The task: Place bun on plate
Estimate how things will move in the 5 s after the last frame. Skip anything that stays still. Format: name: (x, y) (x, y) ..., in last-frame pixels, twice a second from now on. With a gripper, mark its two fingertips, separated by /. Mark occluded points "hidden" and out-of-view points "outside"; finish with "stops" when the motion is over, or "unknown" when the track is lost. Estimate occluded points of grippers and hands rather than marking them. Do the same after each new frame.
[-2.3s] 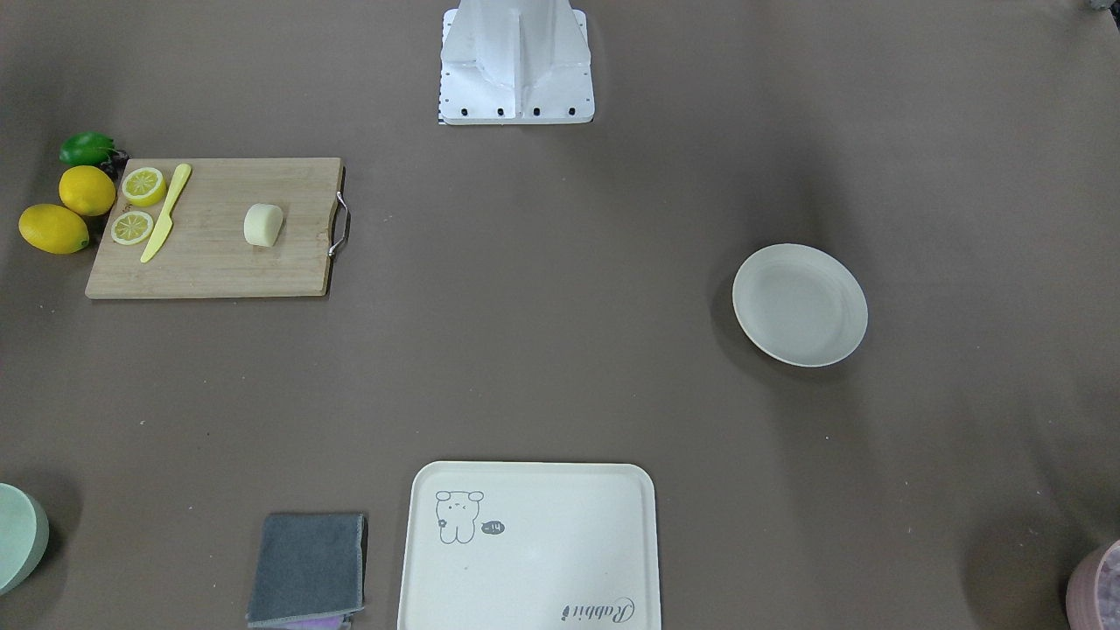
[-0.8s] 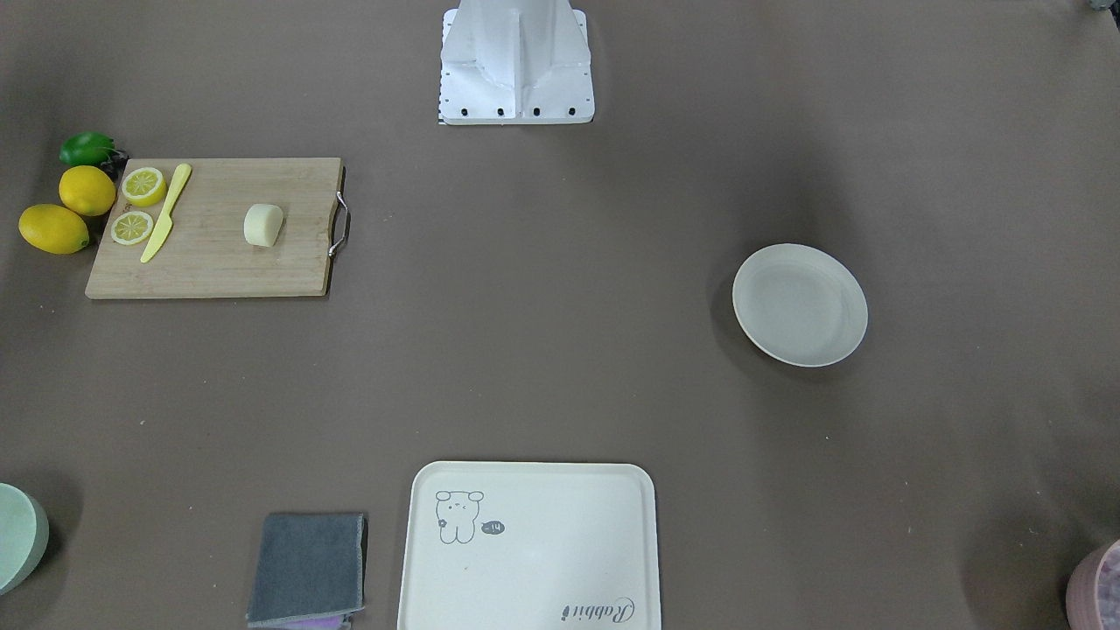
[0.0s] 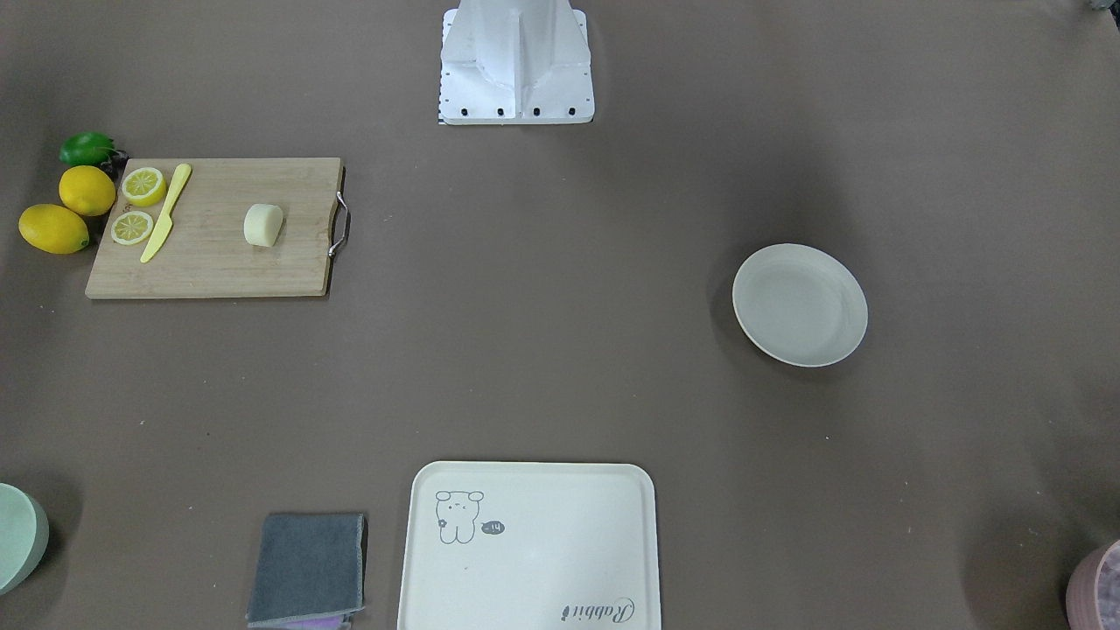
round cream plate: (800, 304) (800, 304) (800, 304) (800, 304) (800, 304) (800, 304) (800, 304) (800, 304) (796, 304) (778, 304) (735, 311)
robot's left gripper: outside outside outside outside/(1093, 270) (1020, 290)/(962, 275) (949, 305)/(898, 293) (906, 331)/(861, 321) (885, 331)/(849, 321) (868, 324)/(849, 319) (844, 319)/(832, 316) (833, 317)/(831, 316)

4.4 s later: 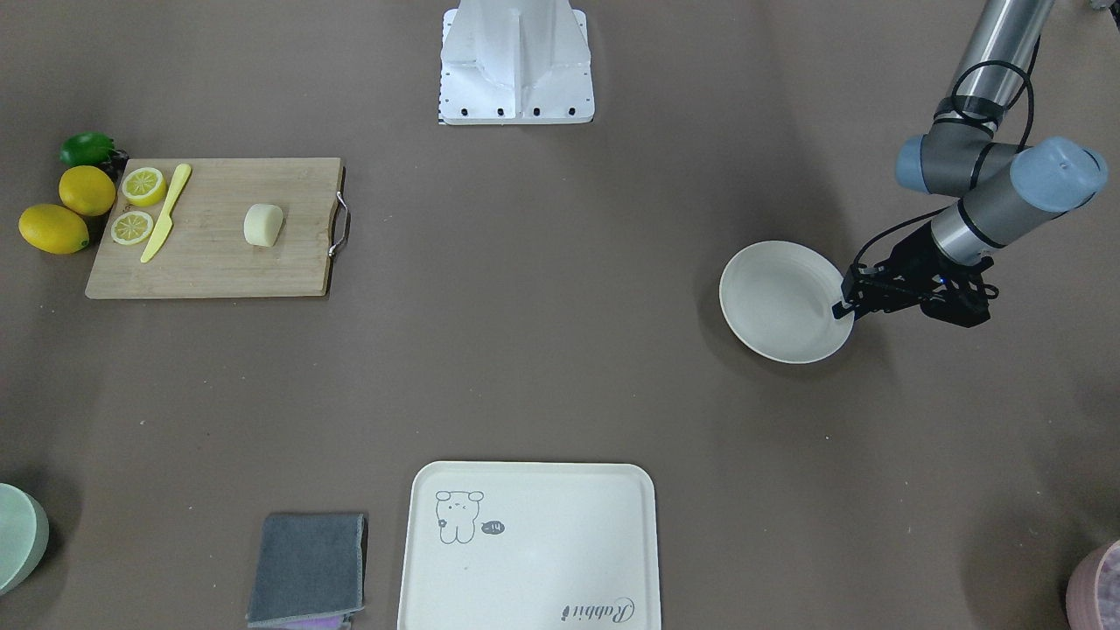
round cream plate: (787, 303) (744, 309) (701, 316) (648, 308) (585, 289) (527, 271) stops
robot's left gripper: (845, 318)/(832, 314) (837, 317)/(833, 316) (793, 324)/(791, 323) (678, 319)/(676, 318) (608, 288)/(605, 287) (589, 274)/(580, 272) (639, 281)/(595, 272) (763, 314)/(709, 303) (922, 331)/(860, 317) outside/(1049, 287) outside/(1076, 261)
robot's right gripper: outside outside outside outside outside outside outside (75, 232)/(9, 233) (166, 217)/(103, 215) (226, 203)/(165, 202) (278, 233)/(218, 227)

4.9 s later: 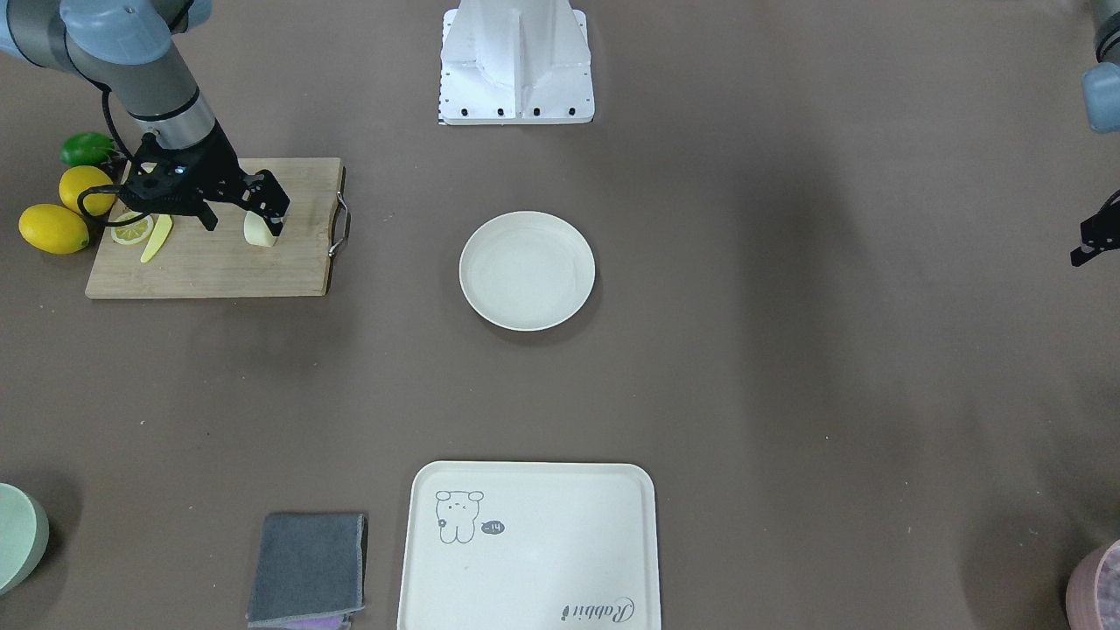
small white bun: (263, 224) (263, 225) (264, 225) (264, 226) (322, 226) (380, 226) (436, 228) (480, 240) (525, 252) (559, 261) (556, 259)
robot's left gripper: outside/(1075, 262) outside/(1077, 259) outside/(1077, 258) outside/(1077, 258) outside/(1077, 259) outside/(1083, 251) outside/(1098, 241) outside/(1098, 240) outside/(1098, 240) outside/(1102, 239) outside
robot's right gripper: (273, 230)/(213, 225) (292, 233)/(234, 227) (288, 229)/(235, 224) (279, 231)/(253, 229) (287, 226)/(266, 225) (346, 228)/(324, 225) (468, 238)/(446, 234) (537, 250)/(511, 244) (550, 249)/(506, 239) (539, 268)/(477, 254) (423, 300)/(354, 289)

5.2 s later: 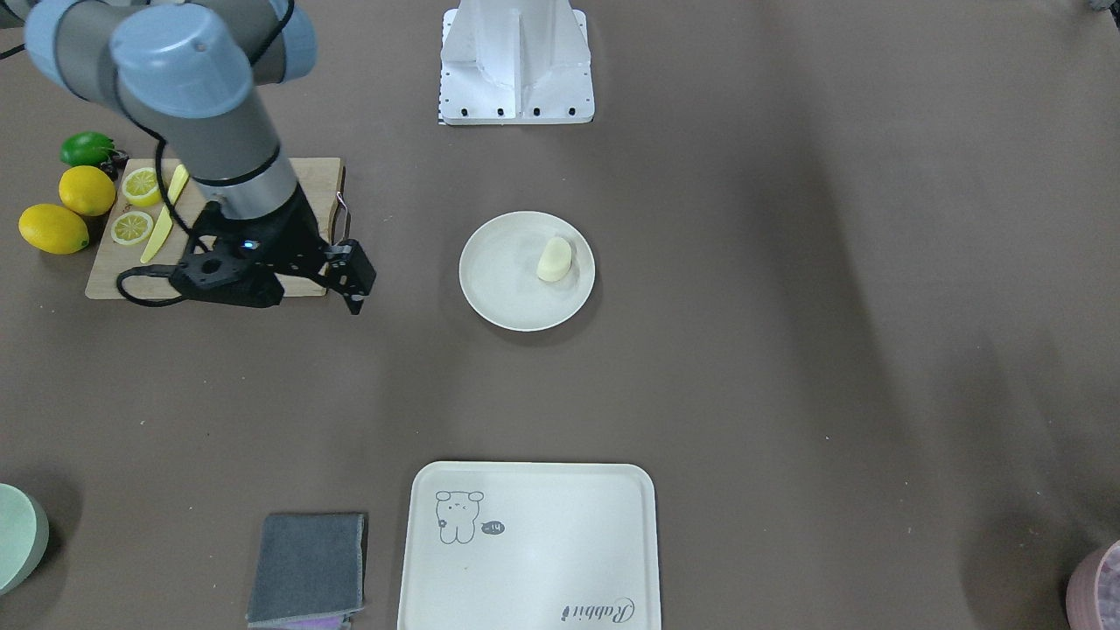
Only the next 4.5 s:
robot's right gripper: (358, 308)/(286, 299) (175, 310)/(87, 307) (10, 285)/outside outside outside outside outside stops

